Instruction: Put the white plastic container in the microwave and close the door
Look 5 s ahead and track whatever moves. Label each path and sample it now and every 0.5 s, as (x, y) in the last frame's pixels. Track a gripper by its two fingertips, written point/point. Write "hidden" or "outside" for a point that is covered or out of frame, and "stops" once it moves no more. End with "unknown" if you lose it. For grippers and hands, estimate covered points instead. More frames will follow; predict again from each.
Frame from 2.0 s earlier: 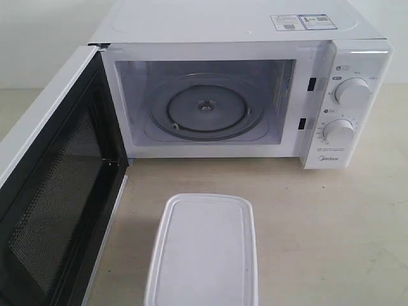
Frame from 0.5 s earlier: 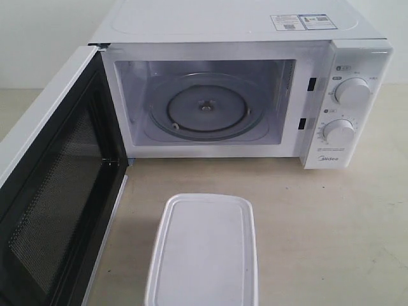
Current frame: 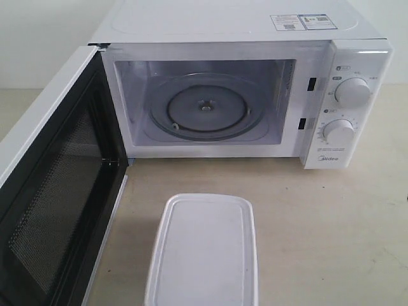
white plastic container: (203, 259) (203, 259) (203, 259) (203, 259) (203, 259) (203, 259) (201, 257) (186, 243) (190, 189) (195, 140) (208, 102)
robot's right gripper: outside (362, 161)/(362, 161) (255, 208)/(255, 208) (271, 226)/(271, 226) (270, 230)/(275, 239) (246, 238)/(259, 254) (240, 250)/(252, 263) (236, 241)/(237, 242) (237, 186)/(238, 187) (222, 141)/(223, 143) (224, 107)/(225, 110)

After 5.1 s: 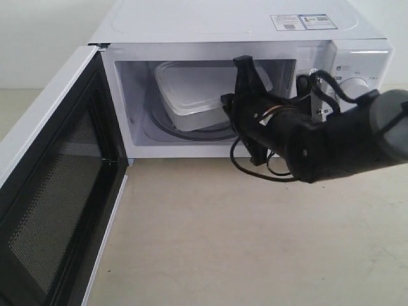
white plastic container: (211, 94) (218, 90) (215, 94) (218, 98) stops
robot's right gripper: (226, 100)/(227, 103) (234, 90)/(235, 92) (225, 77)/(228, 89) (210, 95)/(211, 97) (195, 120)/(195, 120) (197, 115)/(197, 115) (198, 118)/(198, 118) (197, 161)/(197, 161) (262, 192)/(262, 192) (306, 202)/(306, 202) (306, 197)/(306, 197)

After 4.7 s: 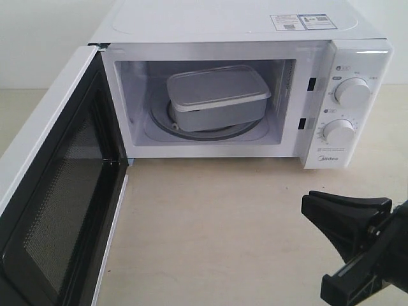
microwave door: (61, 196) (60, 195) (60, 195) (60, 195) (80, 200) (141, 196) (192, 159) (201, 120) (203, 111) (203, 110) (205, 108)
robot's left gripper: outside outside outside outside (38, 164)/(40, 164) (97, 119)/(98, 118) (143, 127)/(144, 127) (20, 85)/(21, 86) outside stops
robot's right gripper: (305, 202)/(306, 202) (307, 194)/(307, 194) (309, 192)/(309, 192) (309, 204)/(309, 204) (317, 174)/(317, 174) (357, 100)/(357, 100) (335, 109)/(335, 109) (278, 78)/(278, 78) (268, 74)/(268, 74) (287, 72)/(287, 72) (276, 75)/(276, 75)

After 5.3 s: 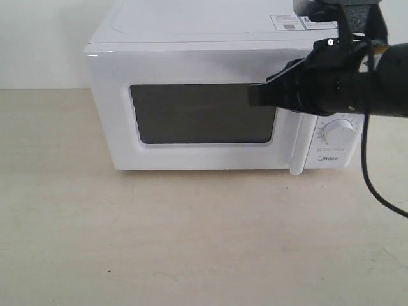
robot's right gripper: (271, 85)/(271, 85) (320, 135)/(320, 135) (327, 133)/(327, 133) (327, 134)/(327, 134) outside outside outside outside outside stops

